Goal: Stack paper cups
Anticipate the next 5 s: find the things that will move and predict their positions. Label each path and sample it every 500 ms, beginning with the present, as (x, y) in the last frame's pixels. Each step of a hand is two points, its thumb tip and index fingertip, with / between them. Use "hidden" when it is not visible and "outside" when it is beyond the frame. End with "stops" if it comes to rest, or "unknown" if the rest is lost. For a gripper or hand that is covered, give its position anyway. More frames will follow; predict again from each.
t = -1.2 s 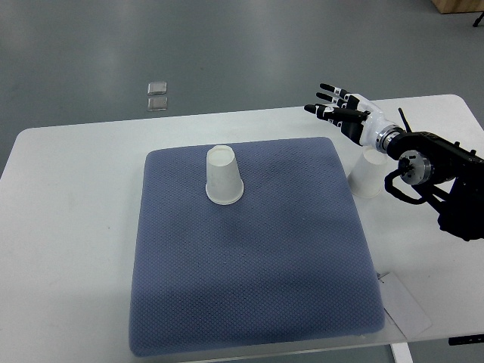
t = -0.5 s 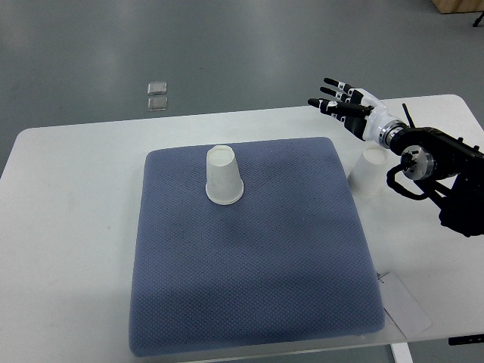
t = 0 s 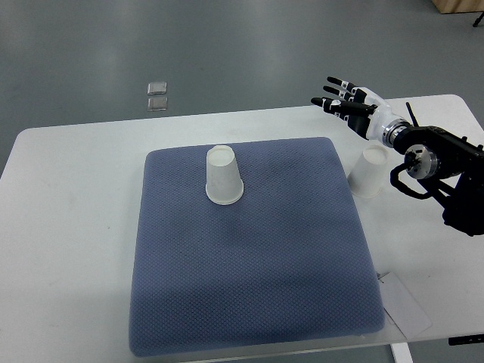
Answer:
white paper cup: (368, 172) (368, 172) (368, 172) (368, 172) (368, 172) (368, 172) (369, 172) (370, 167) (346, 128) (285, 52) (203, 108)
five-fingered robot hand: (312, 101)/(328, 79) (323, 106)/(333, 77) (333, 112)/(339, 75) (349, 136)/(340, 92) (366, 172)/(339, 127) (376, 182)/(347, 142) (382, 182)/(356, 149) (381, 174)/(361, 148) (357, 133)/(337, 110) (299, 57)/(272, 34) (215, 110)/(183, 93)

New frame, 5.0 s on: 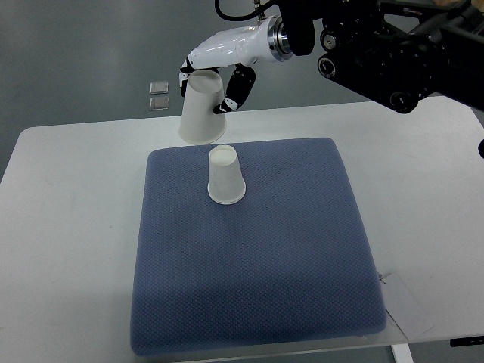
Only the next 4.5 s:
white paper cup: (203, 108) (216, 126) (221, 135) (220, 142) (221, 152) (223, 163) (224, 171) stops
five-fingered robot hand: (215, 110)/(183, 93) (227, 126)/(195, 113) (231, 135)/(200, 123) (230, 142)/(199, 132) (237, 138)/(200, 117) (243, 134)/(202, 101) (254, 130)/(213, 89) (280, 124)/(261, 88) (307, 119)/(309, 87) (322, 116)/(337, 87)

